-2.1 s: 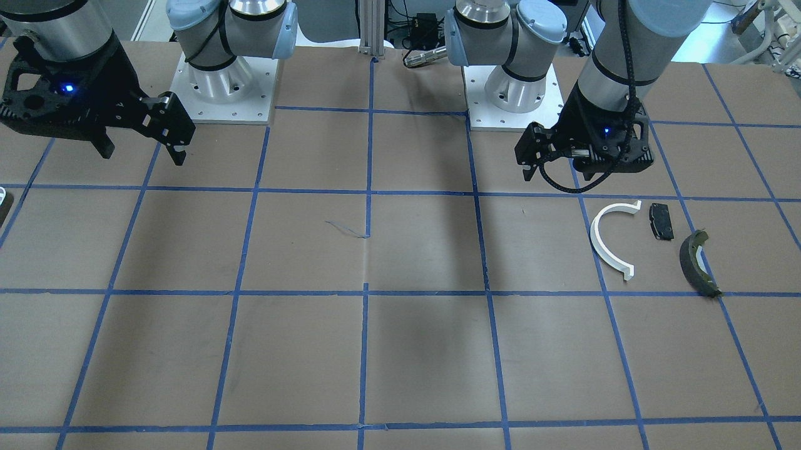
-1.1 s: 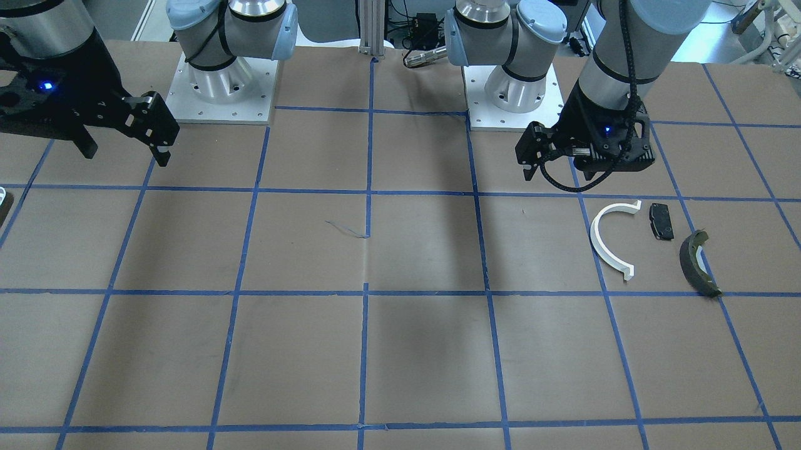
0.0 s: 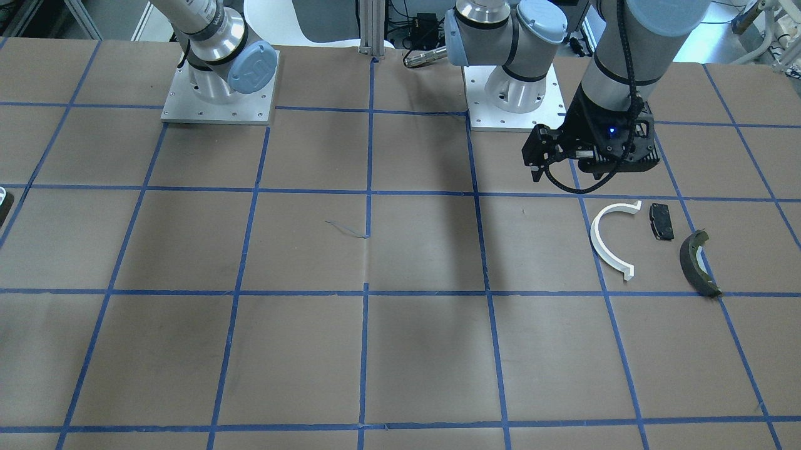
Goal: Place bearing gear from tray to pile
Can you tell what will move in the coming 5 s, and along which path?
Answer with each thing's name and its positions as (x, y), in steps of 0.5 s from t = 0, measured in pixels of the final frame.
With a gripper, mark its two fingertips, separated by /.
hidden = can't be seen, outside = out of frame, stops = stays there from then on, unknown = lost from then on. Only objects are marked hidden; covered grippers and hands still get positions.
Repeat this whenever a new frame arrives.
robot's right gripper: outside outside outside outside outside outside outside outside (139, 270)/(124, 269) (319, 280)/(307, 276) (390, 281)/(379, 277)

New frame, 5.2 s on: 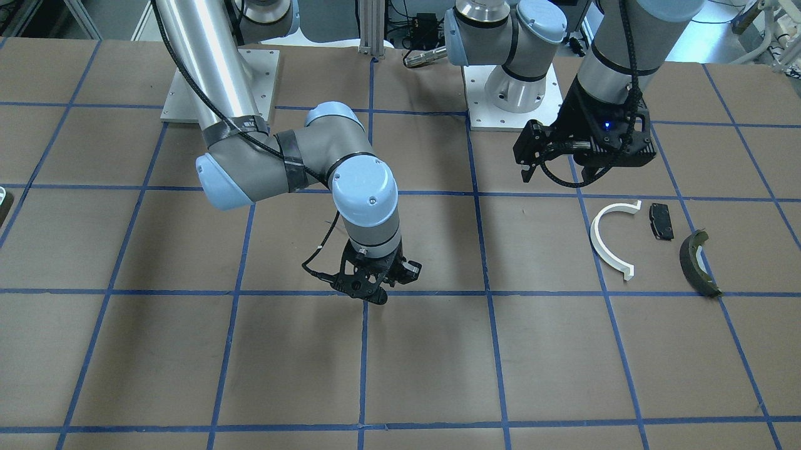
robot's left gripper: (580, 180)/(525, 180) (577, 182)/(523, 181) (561, 202)/(508, 201) (499, 245)/(449, 241) (451, 279)/(404, 271) (428, 295)/(384, 286) (420, 298)/(379, 289) (416, 292)/(382, 284) (407, 294)/(395, 291) (416, 300)/(404, 298) (498, 309)/(485, 307)
robot's right gripper: (396, 283)/(381, 278) (363, 301)/(317, 289) (196, 283)/(140, 278) (24, 254)/outside outside outside outside outside outside outside outside

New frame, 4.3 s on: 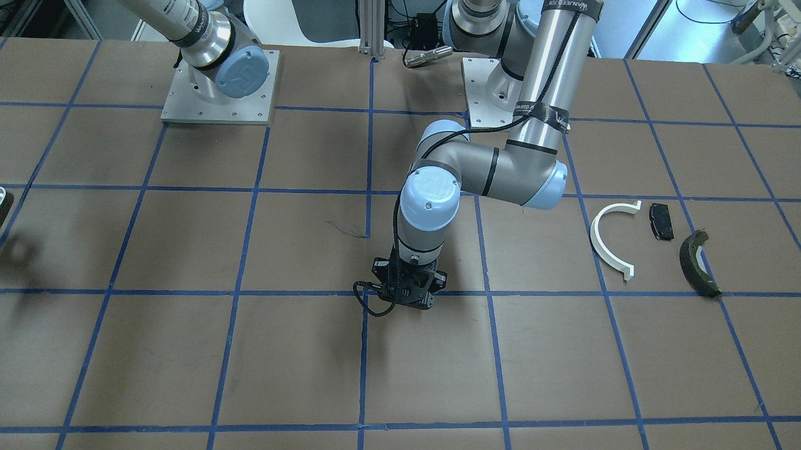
robot's left gripper: (409, 296)/(397, 293) (446, 307)/(433, 305) (560, 300)/(546, 298) (645, 273)/(631, 272) (678, 246)/(665, 244) (684, 246)/(673, 244) (664, 254)/(654, 252) (645, 253)/(635, 251) (643, 254)/(628, 250) (670, 259)/(630, 252) (649, 282)/(600, 275)
robot's right gripper: outside outside outside outside outside (107, 246)/(92, 248) (275, 235)/(261, 235) (365, 239)/(353, 238) (385, 241)/(367, 239) (388, 247)/(340, 241) (305, 247)/(243, 242)

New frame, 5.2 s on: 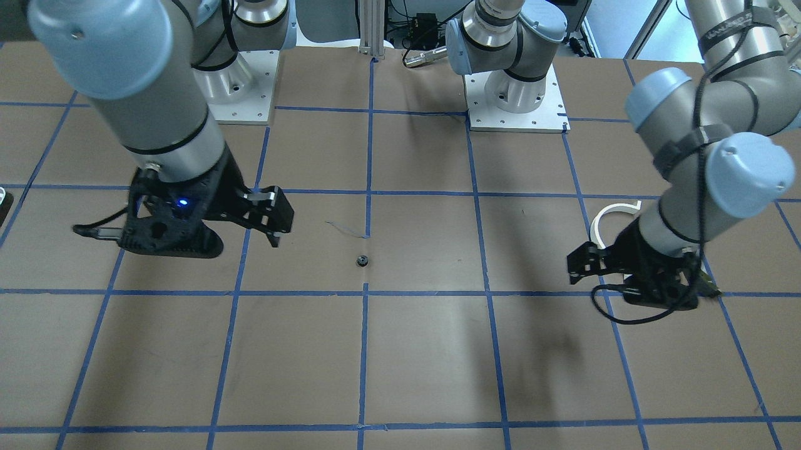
robot's left gripper: (595, 287)/(545, 281) (472, 286)/(423, 279) (415, 280)/(370, 272) (391, 272)/(349, 263) (388, 266)/(348, 257) (383, 267)/(351, 260) (382, 267)/(353, 261) (375, 268)/(359, 264) (377, 272)/(366, 270) (454, 292)/(442, 290) (629, 294)/(615, 291)
robot's right gripper: (250, 225)/(180, 221) (196, 180)/(133, 177) (195, 198)/(135, 194) (201, 190)/(134, 179) (201, 183)/(133, 172) (203, 184)/(135, 173) (205, 186)/(137, 175) (205, 191)/(137, 180) (203, 194)/(135, 183) (199, 199)/(130, 187) (199, 201)/(129, 190)

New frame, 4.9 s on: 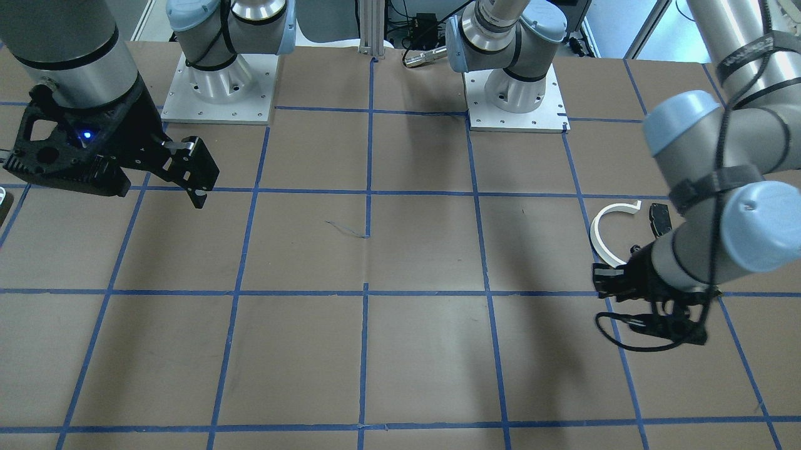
robot's left gripper: (611, 296)/(597, 293) (699, 280)/(686, 277) (700, 270)/(689, 268) (671, 267)/(661, 265) (656, 261)/(646, 259) (654, 261)/(644, 258) (660, 259)/(650, 257) (660, 258)/(650, 256) (660, 256)/(643, 252) (688, 261)/(652, 253) (712, 248)/(669, 244)
robot's right gripper: (199, 201)/(129, 190) (201, 201)/(131, 189) (203, 201)/(134, 190) (215, 200)/(147, 193) stops

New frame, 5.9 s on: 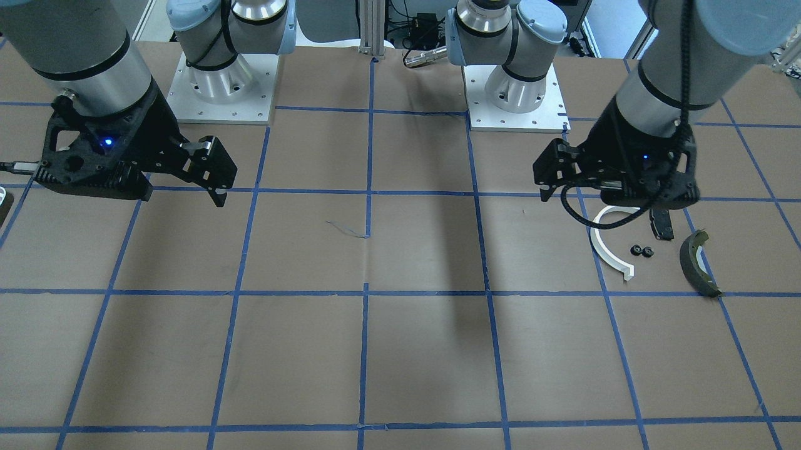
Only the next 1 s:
robot's left gripper: (606, 201)/(544, 197) (562, 185)/(500, 181) (562, 175)/(501, 170)

